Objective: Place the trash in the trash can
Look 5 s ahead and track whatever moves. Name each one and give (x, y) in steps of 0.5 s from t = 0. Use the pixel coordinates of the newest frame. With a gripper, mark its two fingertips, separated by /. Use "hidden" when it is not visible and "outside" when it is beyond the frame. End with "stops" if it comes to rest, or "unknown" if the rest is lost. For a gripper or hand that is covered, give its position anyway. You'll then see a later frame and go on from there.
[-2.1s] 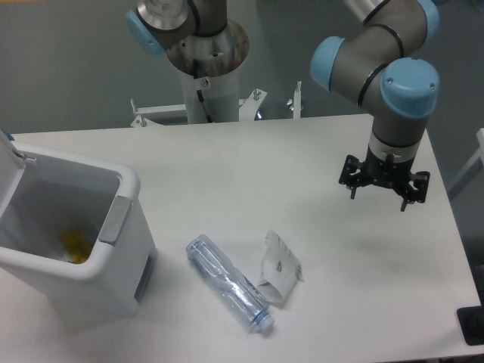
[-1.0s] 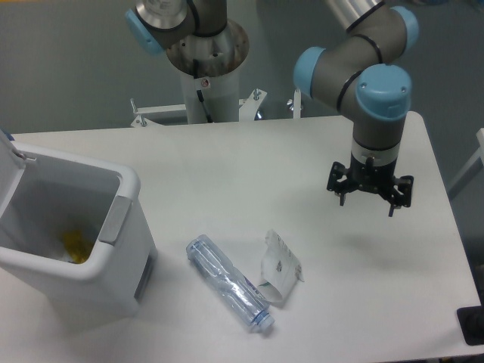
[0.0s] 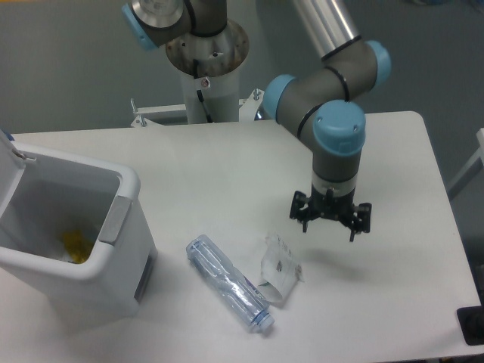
white plastic wrapper: (280, 268) (280, 270) (280, 271) (280, 272) (281, 275) (282, 277) (261, 269) (196, 246) (114, 218) (67, 216) (75, 237)
gripper: (351, 235)/(308, 227) (323, 256)/(281, 248) (292, 258)/(251, 250) (288, 259)/(274, 257) (290, 262)/(290, 262) (307, 262)/(307, 262) (278, 254)/(278, 254) (219, 224)/(219, 224) (127, 196)/(127, 196) (84, 195)/(66, 188) (101, 200)/(56, 185)

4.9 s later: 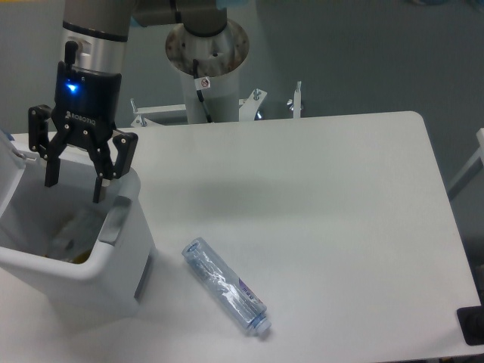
clear plastic water bottle: (226, 287) (226, 287) (226, 287) (226, 287) (226, 287) (226, 287) (226, 286) (225, 281) (225, 275) (229, 270) (232, 265)
gripper: (99, 199)/(55, 184) (168, 214)/(108, 205) (267, 246)/(216, 251) (281, 287)/(237, 295) (284, 304)/(243, 315) (287, 311)/(250, 326) (293, 314)/(258, 331) (279, 314)/(253, 326) (270, 311)/(256, 318) (267, 311)/(257, 315) (280, 307)/(273, 310)

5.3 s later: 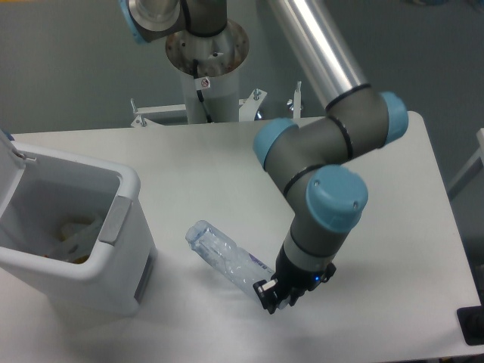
white plastic wrapper: (77, 242) (77, 242) (77, 242) (77, 242) (77, 242) (77, 242) hidden hidden (80, 232) stops
clear plastic water bottle: (234, 262) (233, 250) (234, 239) (228, 224) (148, 205) (83, 210) (72, 222) (74, 233) (50, 242) (38, 245) (38, 245)
gripper: (284, 303)/(276, 306) (283, 289)/(275, 291) (294, 272)/(284, 274) (291, 241)/(277, 242) (199, 215)/(183, 212) (98, 232)/(82, 229) (87, 257)/(73, 254) (84, 261)/(67, 257) (110, 262)/(52, 245) (177, 274)/(117, 263) (314, 262)/(259, 260)

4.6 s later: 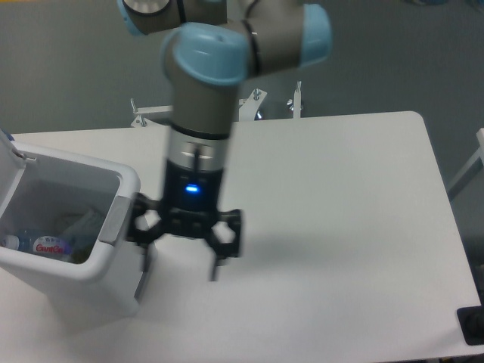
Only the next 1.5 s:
gripper: (209, 276)/(149, 267) (334, 256)/(280, 254) (396, 227)/(346, 227) (412, 208)/(364, 210)

